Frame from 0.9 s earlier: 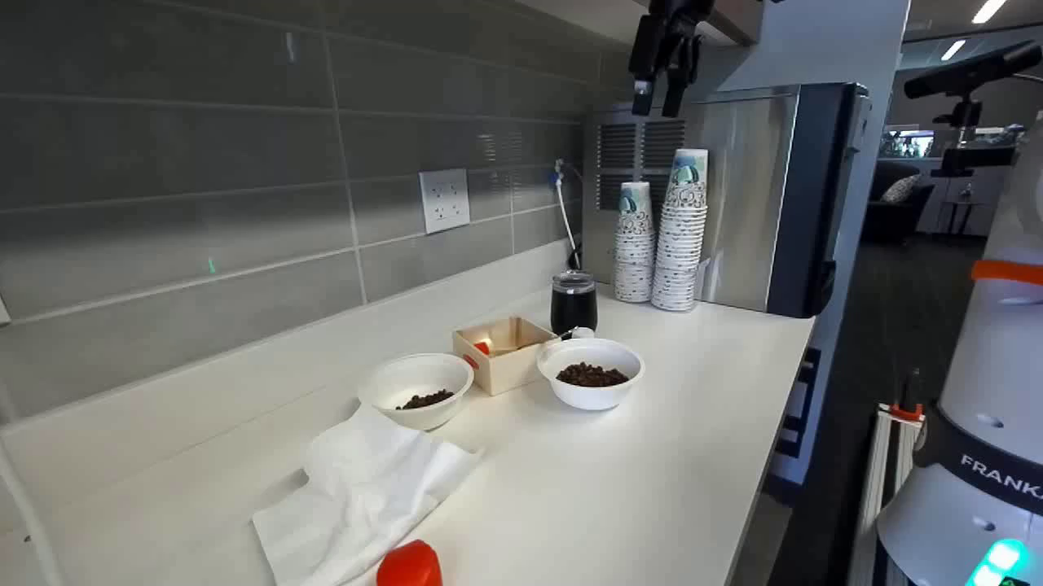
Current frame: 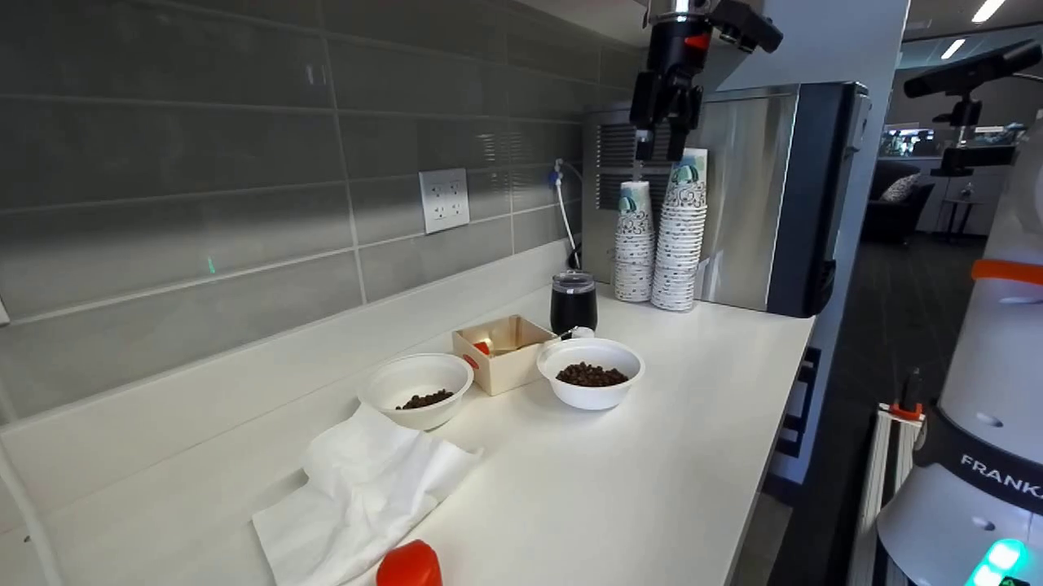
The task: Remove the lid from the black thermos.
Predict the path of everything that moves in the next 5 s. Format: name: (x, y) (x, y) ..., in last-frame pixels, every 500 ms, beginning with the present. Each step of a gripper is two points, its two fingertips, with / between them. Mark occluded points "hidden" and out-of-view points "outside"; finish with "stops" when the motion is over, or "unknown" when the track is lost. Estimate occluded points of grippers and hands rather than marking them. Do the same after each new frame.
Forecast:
clear round thermos lid: (574, 280) (574, 280) (574, 280) (574, 280) (574, 280) (574, 280) (574, 280) (574, 280) (572, 278) (598, 275) (624, 273)
gripper: (674, 162)/(646, 163) (654, 204)/(625, 209) (621, 233)/(593, 242) (601, 251)/(574, 261) (596, 264)/(570, 275) (592, 272)/(566, 284) (590, 274)/(565, 286) (589, 274)/(566, 286) (587, 272)/(564, 284) (589, 253)/(567, 265) (629, 261)/(606, 273)

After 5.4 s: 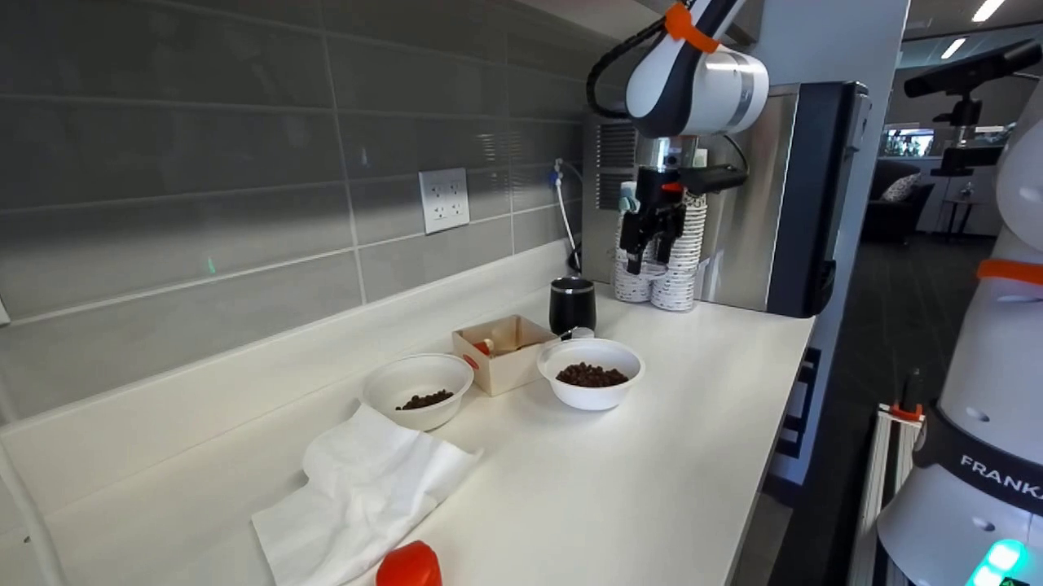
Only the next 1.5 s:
clear round thermos lid: (645, 270) (640, 293) (636, 315) (632, 330)
gripper: (661, 263)/(635, 273) (660, 297)/(635, 309) (648, 318)/(624, 332) (642, 301)/(617, 315)

